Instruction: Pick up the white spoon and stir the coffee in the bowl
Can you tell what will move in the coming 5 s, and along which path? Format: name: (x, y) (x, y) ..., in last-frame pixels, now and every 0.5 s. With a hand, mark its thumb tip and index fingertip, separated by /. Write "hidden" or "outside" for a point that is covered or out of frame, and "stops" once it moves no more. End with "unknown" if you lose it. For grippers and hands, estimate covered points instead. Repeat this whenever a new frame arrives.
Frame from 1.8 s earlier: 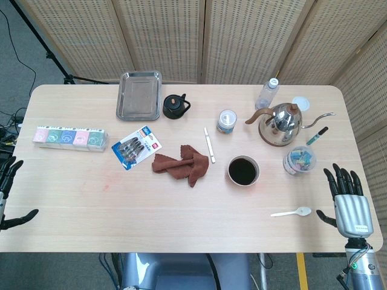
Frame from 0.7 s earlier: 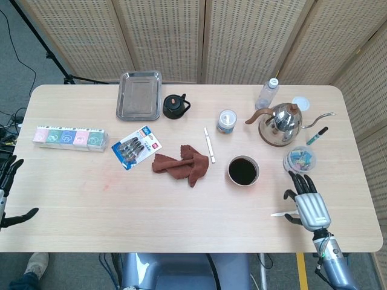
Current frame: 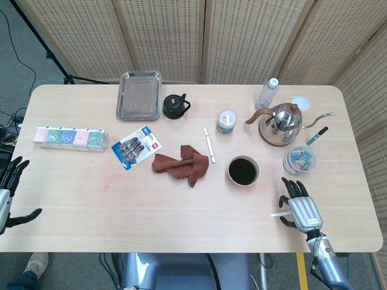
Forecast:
white plastic spoon: (292, 212) (292, 212) (292, 212) (292, 212) (292, 212) (292, 212) (292, 212) (292, 210) (290, 205) (282, 191) (265, 173)
right robot hand: (281, 217)/(281, 207) (277, 219)/(277, 209) (275, 218)/(274, 210) (274, 217)/(274, 211) (275, 217)/(274, 211) (275, 217)/(275, 212) (275, 216)/(275, 212) (276, 215)/(276, 212) (275, 210)/(275, 206) (269, 196)/(268, 192) (252, 178)/(251, 174)

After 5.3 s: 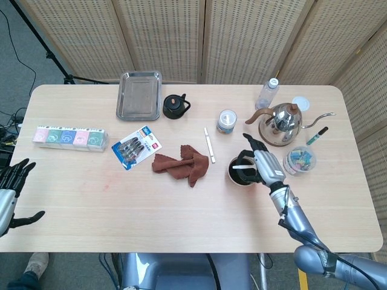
white plastic spoon: (252, 167) (237, 169) (230, 174) (233, 170) (239, 168) (237, 171) (241, 168) (241, 171) stops
left robot hand: (44, 211)/(35, 163) (44, 211)/(35, 162) (43, 211)/(33, 162) (44, 211)/(35, 162) (46, 211)/(38, 163) (47, 212)/(39, 164) (48, 212)/(41, 164) (48, 213)/(43, 165) stops
right robot hand: (238, 170)/(237, 165) (224, 172)/(223, 168) (217, 176)/(216, 172) (220, 172)/(220, 168) (226, 170)/(225, 165) (225, 172)/(224, 167) (228, 168)/(227, 163) (229, 172)/(228, 167) (228, 170)/(227, 166) (234, 170)/(233, 166) (232, 171)/(231, 166)

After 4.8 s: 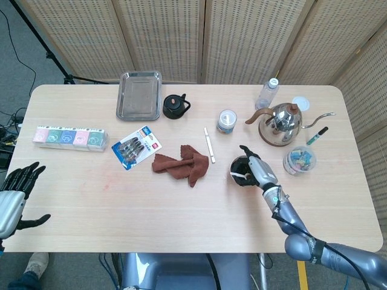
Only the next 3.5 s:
white plastic spoon: (245, 176) (242, 168) (250, 171) (250, 168) (250, 169) (247, 168) (249, 169) (244, 171)
right robot hand: (235, 177)/(233, 172) (232, 166)/(231, 161) (243, 170)/(242, 165) (242, 167)/(241, 162) (242, 168)/(242, 163) (238, 165)/(238, 160) (242, 168)/(242, 162) (245, 174)/(245, 150)

